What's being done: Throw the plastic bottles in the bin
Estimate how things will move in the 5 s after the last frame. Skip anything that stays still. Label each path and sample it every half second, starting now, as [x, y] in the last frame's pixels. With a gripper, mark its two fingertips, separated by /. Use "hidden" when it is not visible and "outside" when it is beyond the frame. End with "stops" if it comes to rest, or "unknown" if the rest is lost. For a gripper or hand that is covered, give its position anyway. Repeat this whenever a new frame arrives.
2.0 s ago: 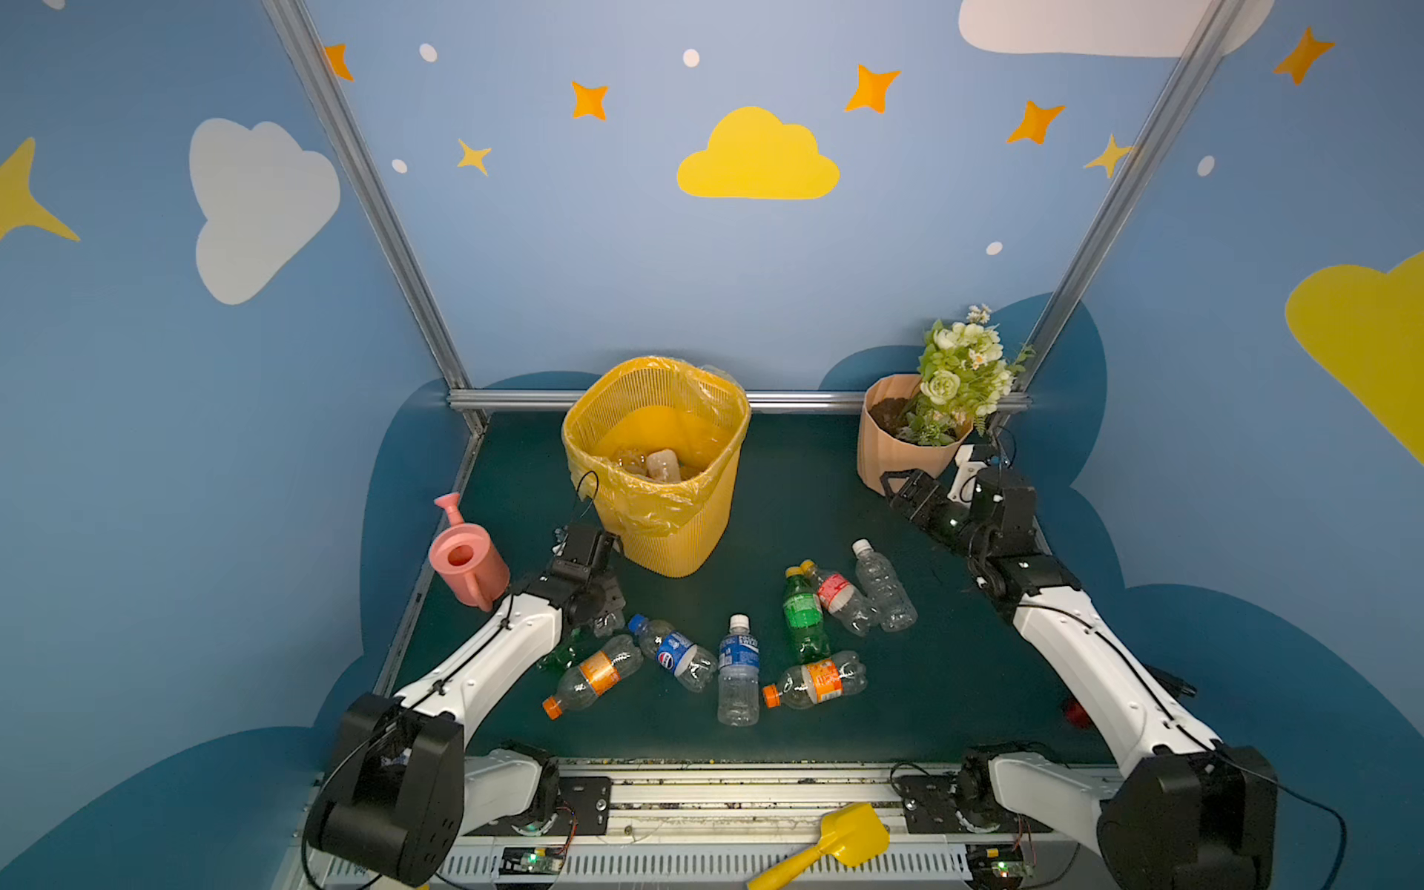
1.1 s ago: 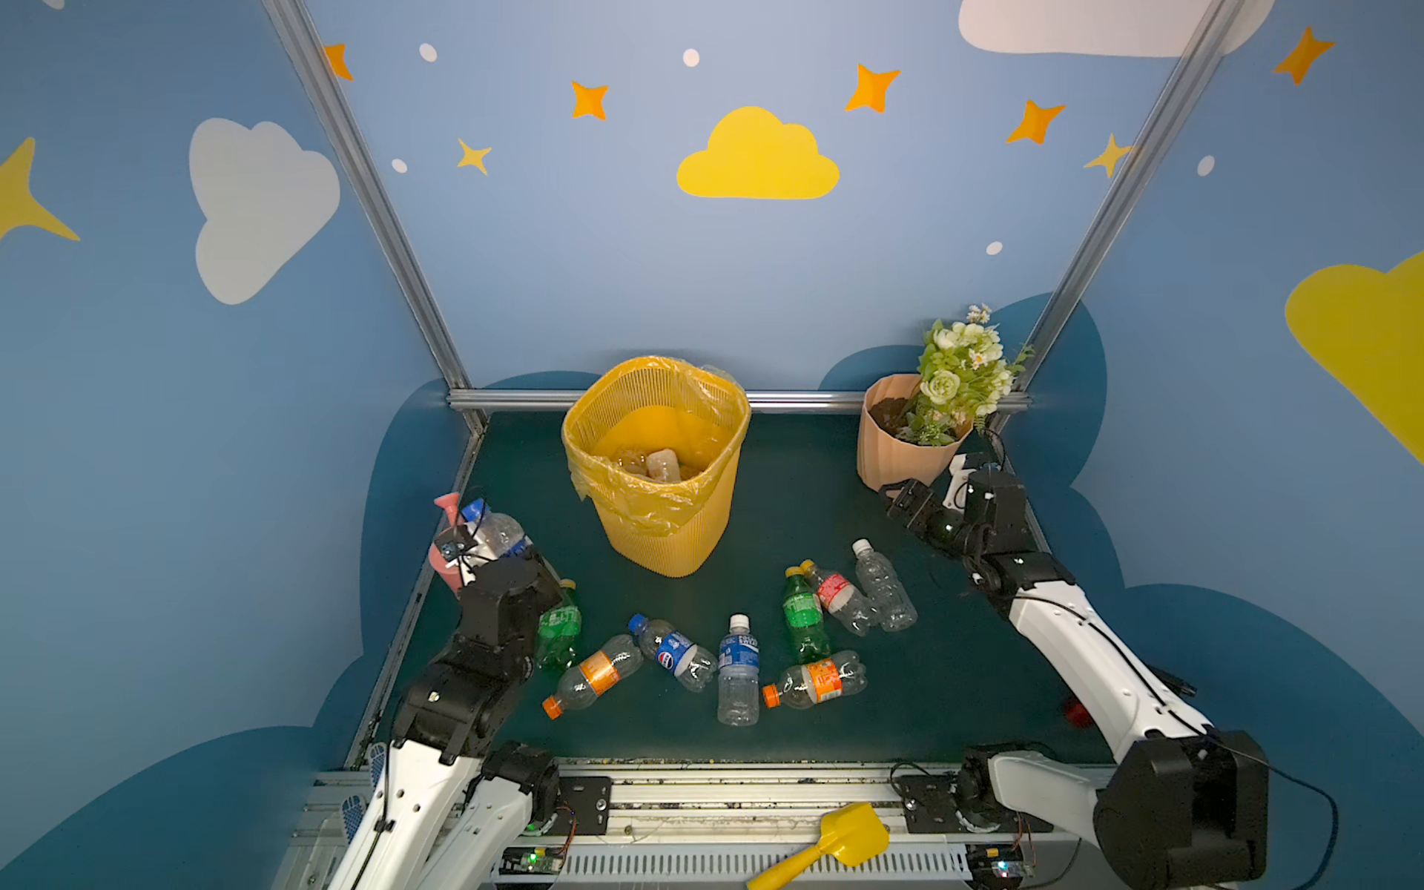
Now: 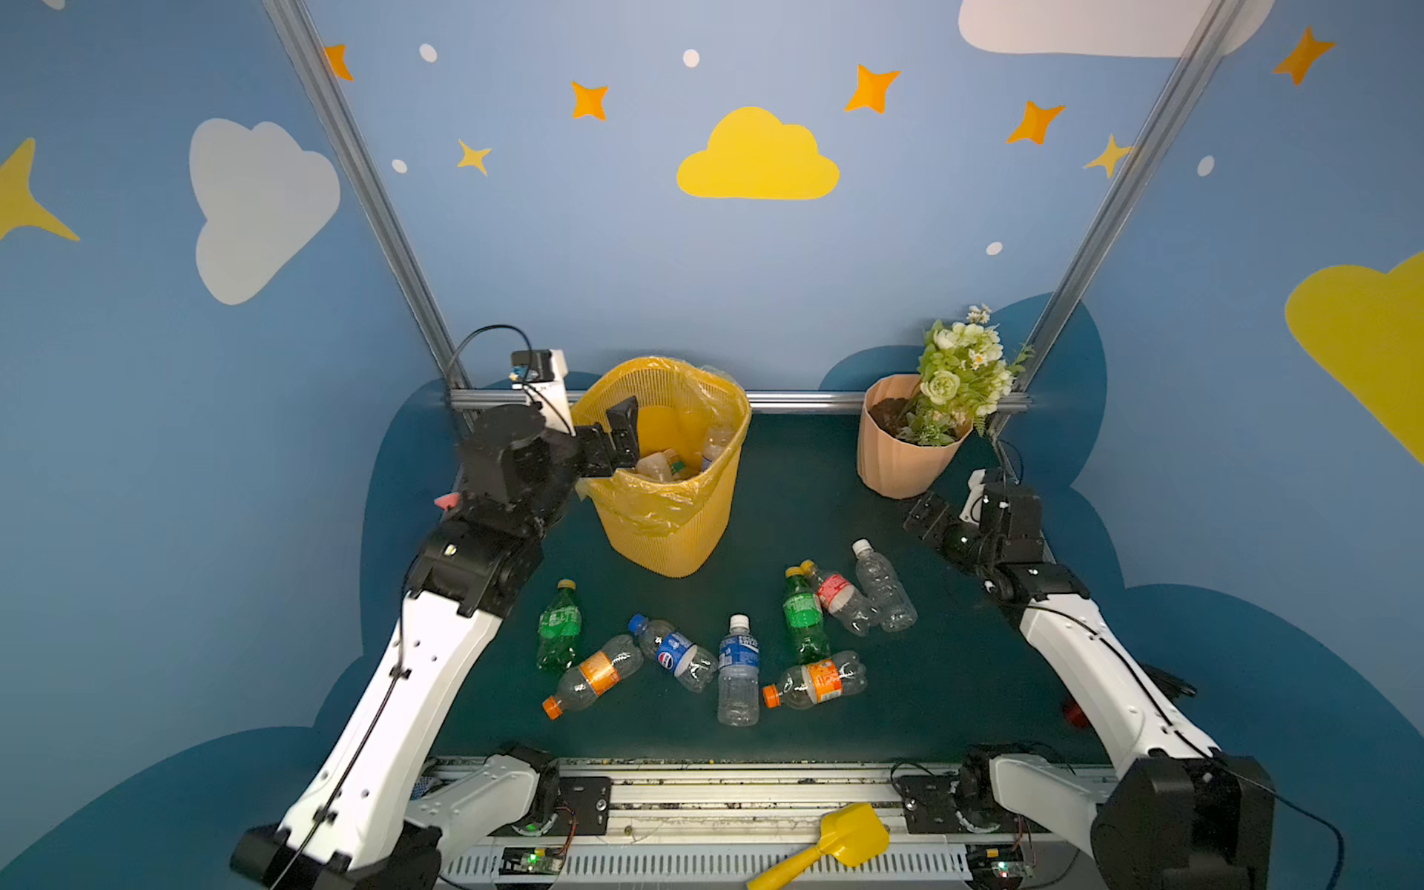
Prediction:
clear unlabeled bottle: [883, 587] [883, 587] [883, 587] [887, 586] [890, 583] [891, 551] [894, 456] [832, 393] [636, 465] stops
left gripper: [632, 396]/[636, 456] [596, 422]/[609, 481] [560, 448]/[581, 506] [544, 465]/[567, 521] [540, 472]/[565, 526] [535, 483]/[563, 536] [529, 508]/[559, 554] [526, 532]/[557, 570] [530, 538]/[558, 578] [569, 572]/[597, 610] [618, 605]/[643, 641]
right gripper: [921, 496]/[903, 525] [901, 523]/[893, 552] [880, 550]/[883, 579] [871, 569]/[896, 587] [871, 577]/[911, 582] [875, 547]/[898, 562] [876, 454]/[889, 494] [833, 373]/[854, 423] [708, 369]/[739, 409] [795, 401]/[816, 440] [855, 436]/[866, 472]

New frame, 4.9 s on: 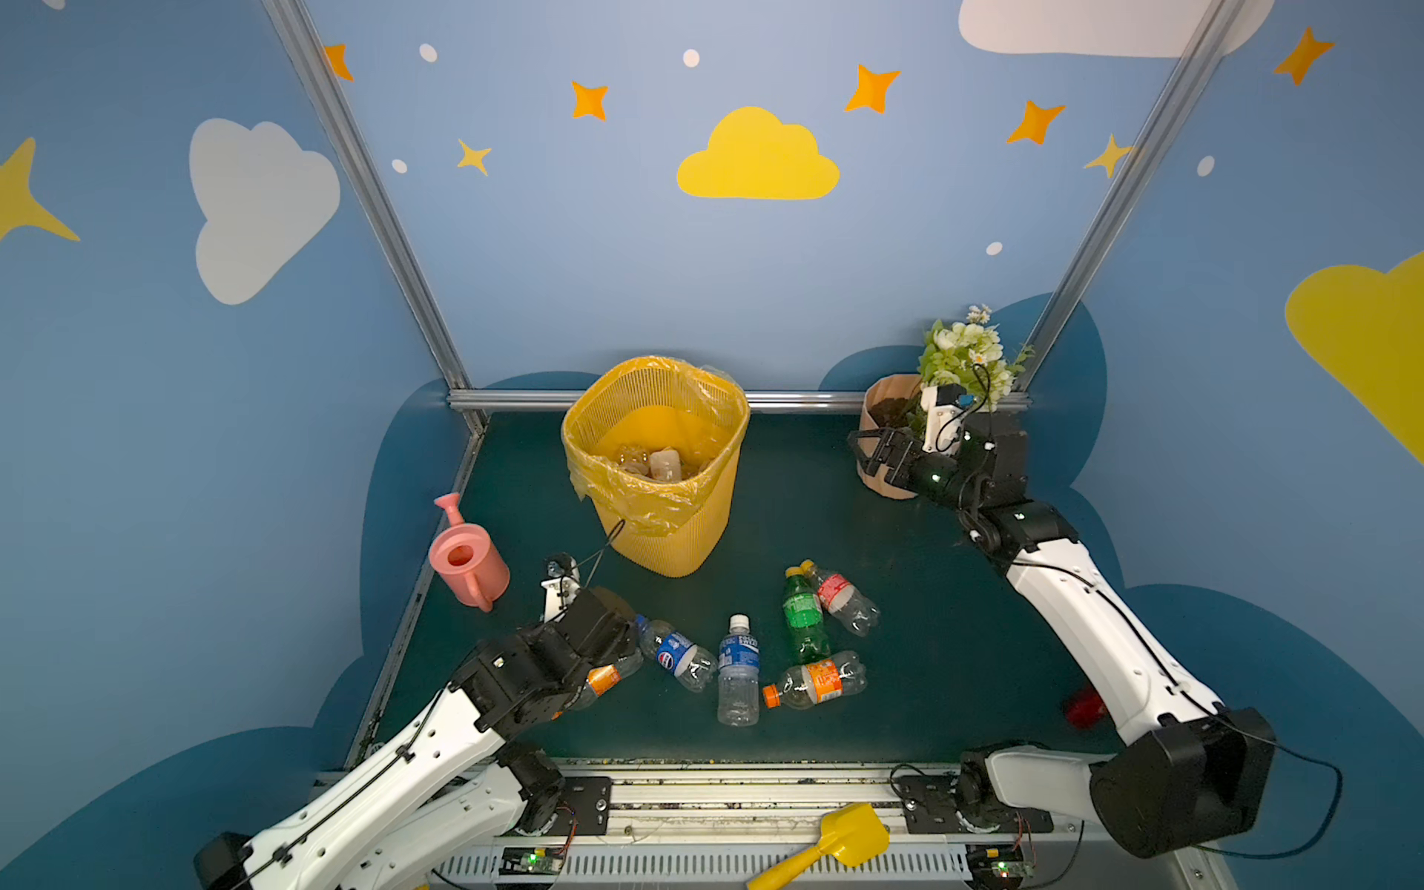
white-capped bottle with blue label: [739, 672] [739, 672] [739, 672] [739, 672] [739, 672] [740, 672] [736, 672] [739, 661] [729, 570] [681, 396] [671, 428]
left gripper: [605, 599]/[632, 634] [668, 632]/[685, 670] [732, 632]/[750, 672] [765, 643]/[789, 677] [752, 663]/[792, 686] [726, 670]/[772, 678] [716, 670]/[761, 674] [719, 659]/[763, 663] [709, 577]/[754, 574] [659, 416]/[710, 405] [641, 383]/[666, 423]
right gripper: [854, 436]/[866, 472] [857, 436]/[868, 474] [884, 474]/[894, 507] [916, 500]/[918, 532] [938, 503]/[926, 536] [942, 505]/[928, 536] [948, 505]/[930, 536] [950, 505]/[932, 536] [941, 499]/[925, 530] [928, 501]/[910, 530] [929, 502]/[913, 531]

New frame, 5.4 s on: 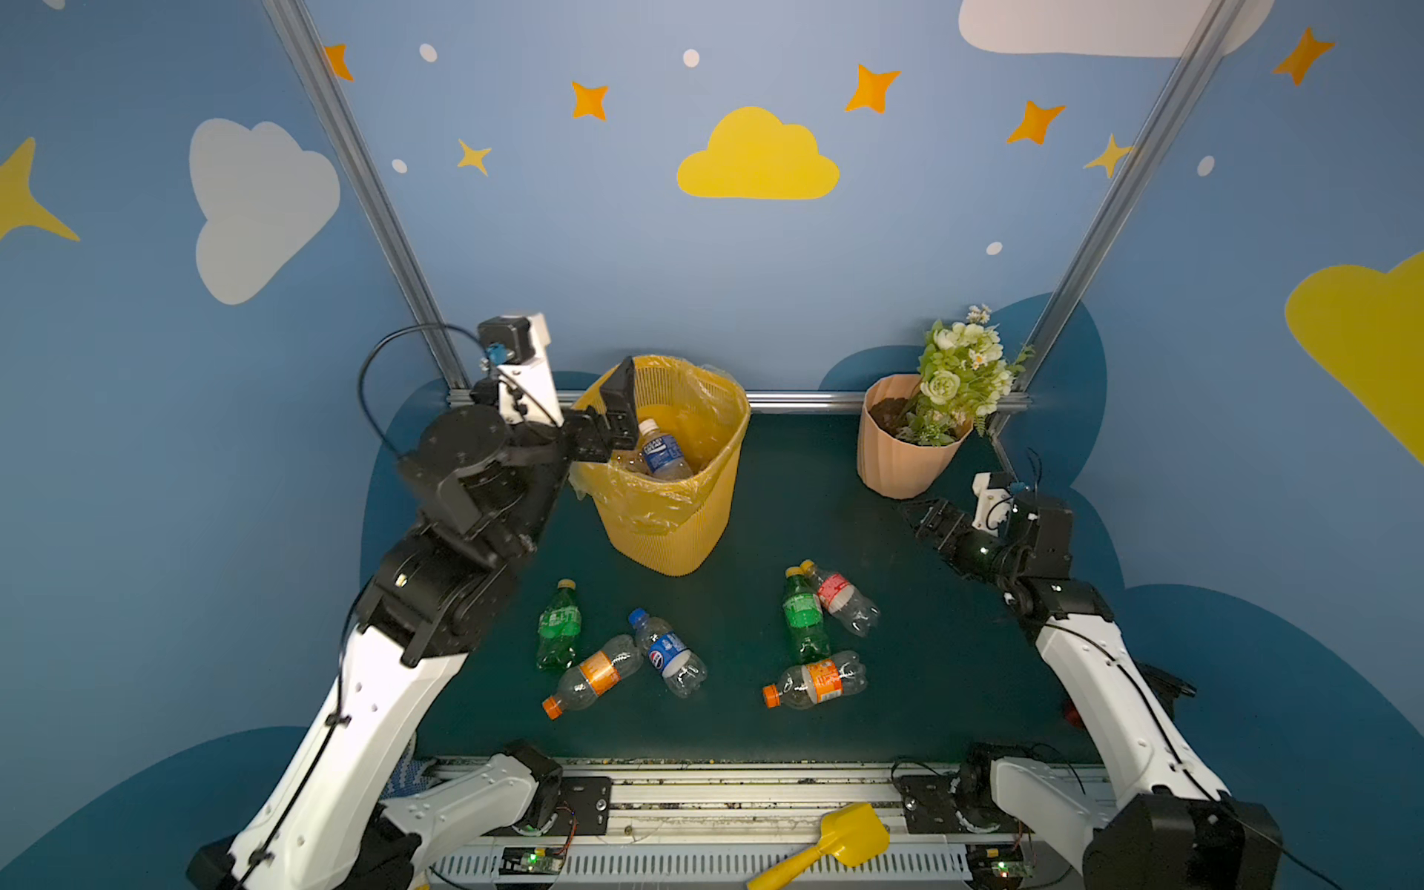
green bottle with yellow cap: [805, 616] [805, 616] [805, 616] [805, 616] [805, 616] [804, 615] [814, 566] [846, 447] [735, 447] [652, 469] [659, 476]
left gripper: [627, 356]/[632, 438] [561, 474]/[583, 531] [534, 553]/[560, 590] [537, 576]/[561, 609] [541, 578]/[563, 612] [541, 578]/[563, 612] [542, 579]/[564, 611] [545, 580]/[567, 610] stops
right gripper: [930, 503]/[914, 532] [874, 531]/[862, 559] [827, 567]/[822, 595] [801, 591]/[813, 617] [789, 603]/[823, 620] [785, 610]/[825, 612] [795, 566]/[829, 576] [824, 456]/[845, 493] [763, 397]/[788, 439] [760, 413]/[783, 452] [829, 506]/[847, 534]

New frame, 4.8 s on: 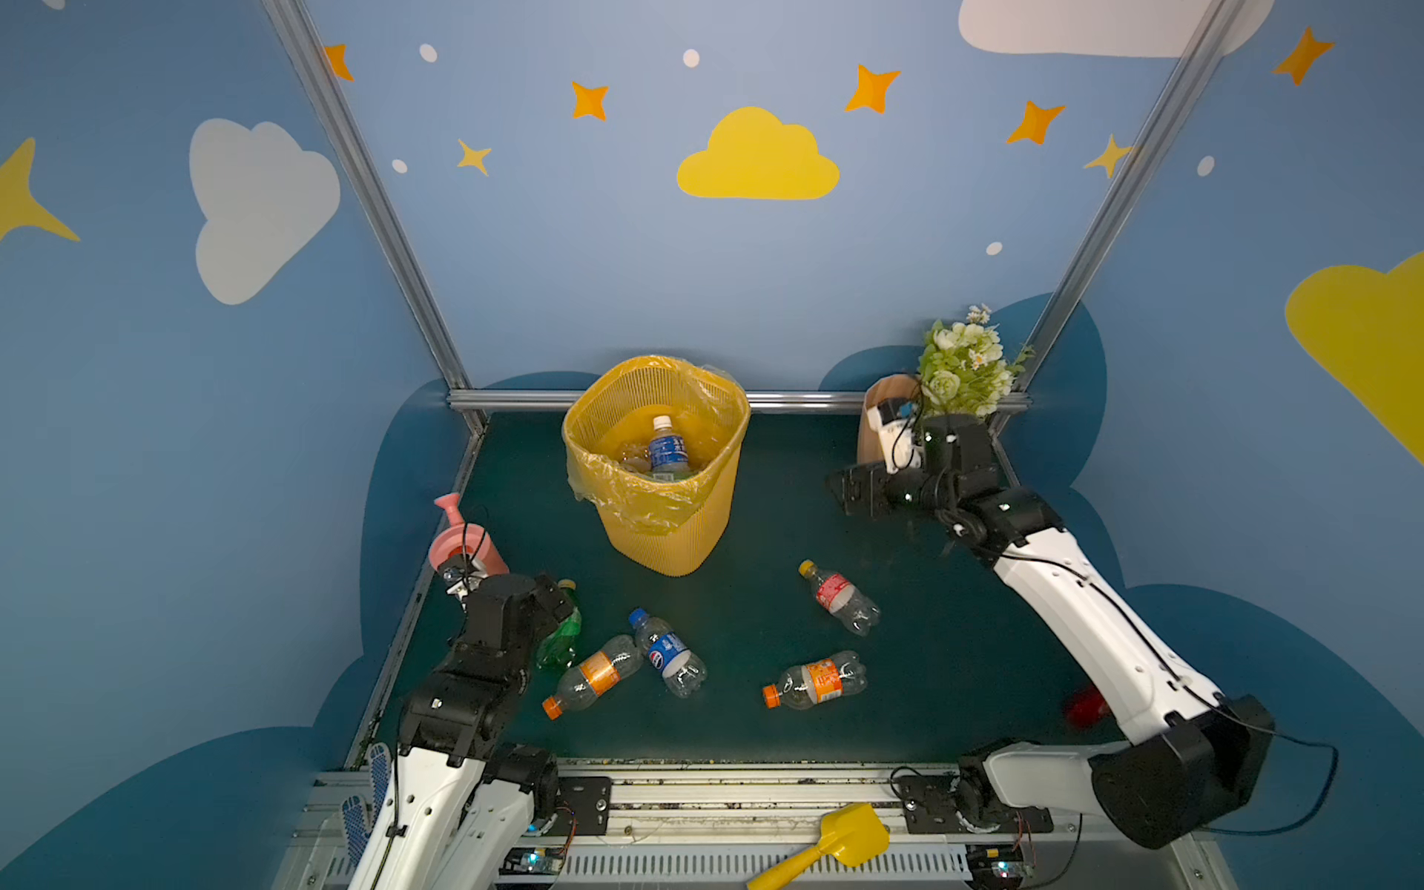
clear bottle with red label: [841, 599] [841, 599] [841, 599] [839, 599] [839, 570] [845, 499] [770, 452] [658, 445] [645, 452] stops
left gripper: [552, 578]/[576, 610] [553, 578]/[578, 611] [554, 578]/[578, 612] [554, 578]/[578, 612] [553, 579]/[578, 612] [552, 581]/[576, 612] [556, 581]/[579, 614] [570, 584]/[592, 620] [614, 603]/[633, 635] [633, 634]/[660, 639] [652, 666]/[687, 642]
right gripper: [832, 478]/[843, 512] [825, 548]/[853, 567] [819, 593]/[860, 597] [817, 600]/[859, 592] [822, 575]/[857, 576] [831, 506]/[857, 537] [775, 430]/[808, 469] [716, 383]/[756, 423] [817, 410]/[849, 458] [844, 447]/[864, 489] [871, 484]/[880, 521]

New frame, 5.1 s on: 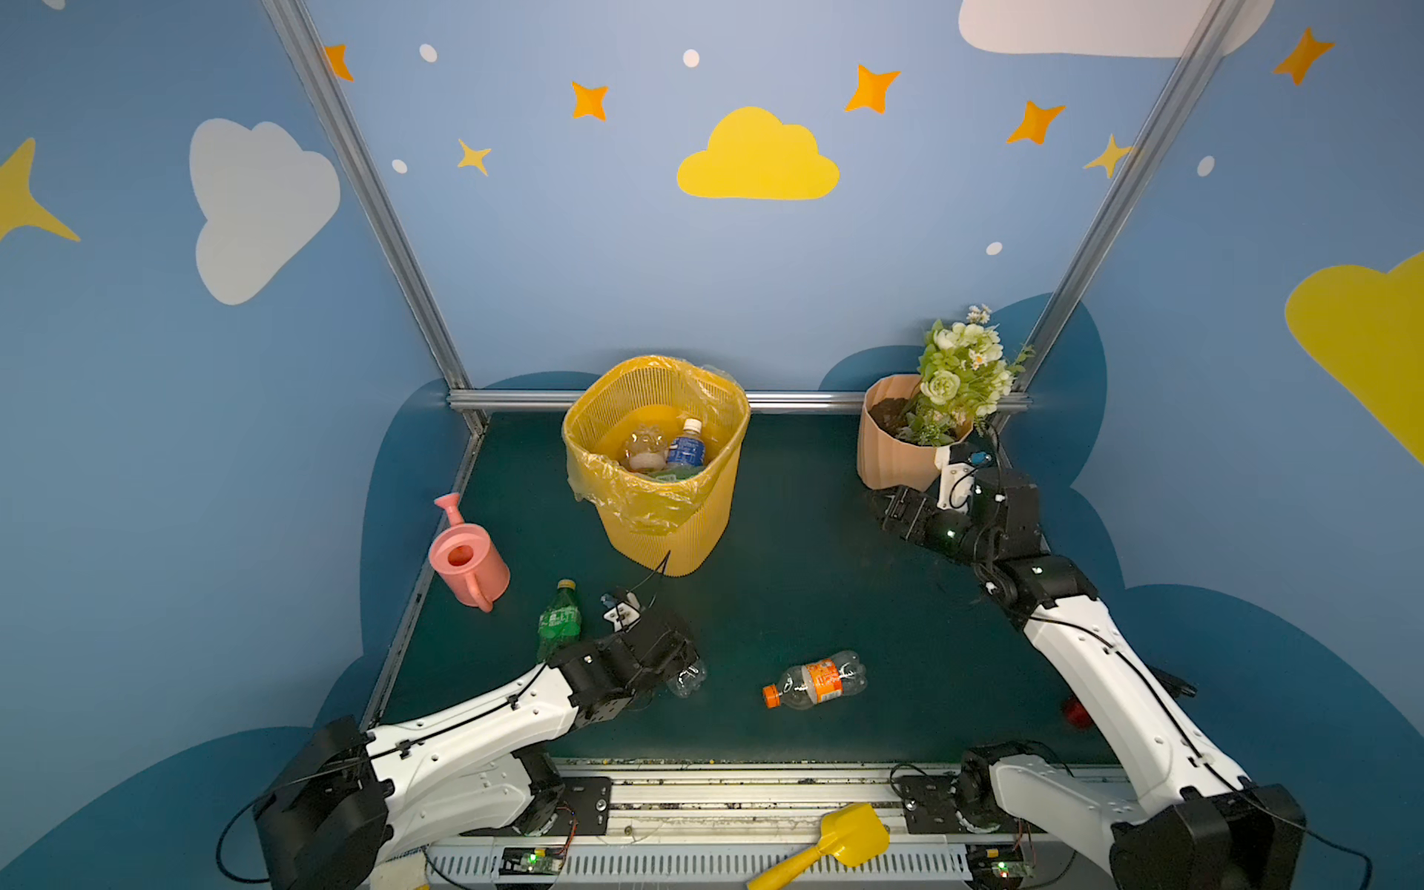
blue-capped Pepsi bottle: [670, 654] [679, 646] [694, 639] [719, 624] [734, 577] [666, 457] [663, 419] [699, 447] stops
left gripper: [656, 672]/[692, 643] [667, 665]/[704, 639] [678, 654]/[718, 633] [702, 639]/[739, 625] [718, 594]/[753, 584] [647, 483]/[691, 469] [652, 411]/[672, 437] [662, 448]/[661, 508] [643, 532]/[639, 590] [777, 621]/[750, 659] [861, 672]/[832, 696]
right gripper: [877, 492]/[883, 527] [879, 492]/[886, 527] [890, 494]/[886, 527] [898, 494]/[890, 527] [901, 494]/[892, 527] [903, 494]/[892, 526] [907, 493]/[896, 526] [908, 501]/[895, 534] [908, 507]/[892, 538] [910, 510]/[894, 543] [932, 525]/[919, 556]

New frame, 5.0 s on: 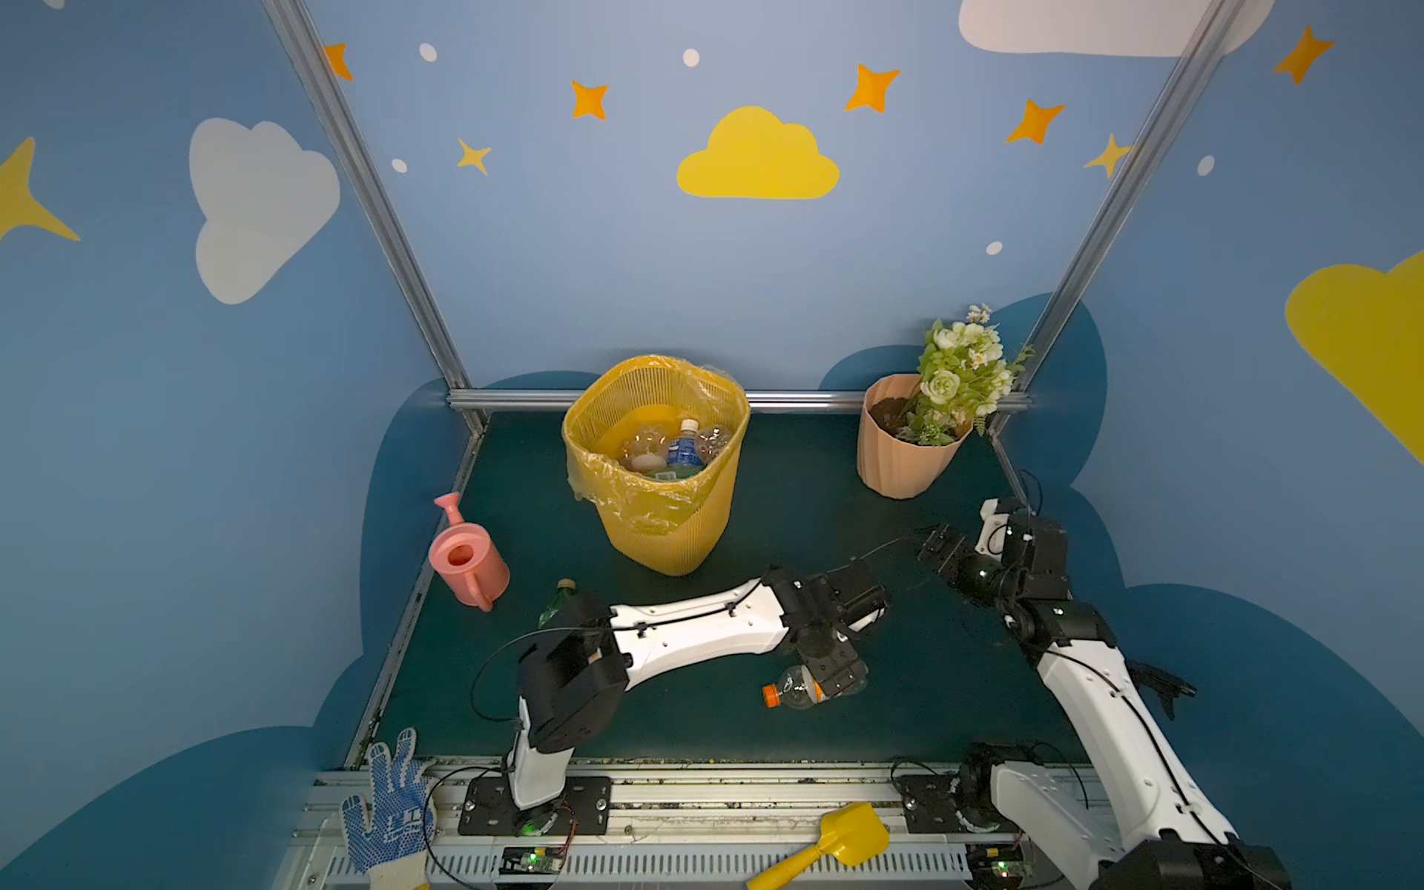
clear bottle with orange label: [817, 681] [817, 681] [819, 659] [791, 593] [734, 503] [706, 477] [679, 457] [660, 459] stops
left gripper: [861, 672]/[832, 696] [848, 674]/[828, 710] [835, 652]/[819, 690] [785, 591]/[792, 632] [707, 494]/[737, 545] [671, 427]/[684, 499] [641, 403]/[639, 486] [633, 549]/[632, 601] [642, 627]/[624, 670] [654, 639]/[622, 675] [670, 650]/[625, 672]
right gripper: [932, 525]/[919, 556] [950, 536]/[930, 563] [950, 535]/[930, 562] [939, 531]/[925, 559] [922, 527]/[914, 555] [918, 524]/[908, 553] [912, 523]/[901, 552] [898, 526]/[892, 552] stops

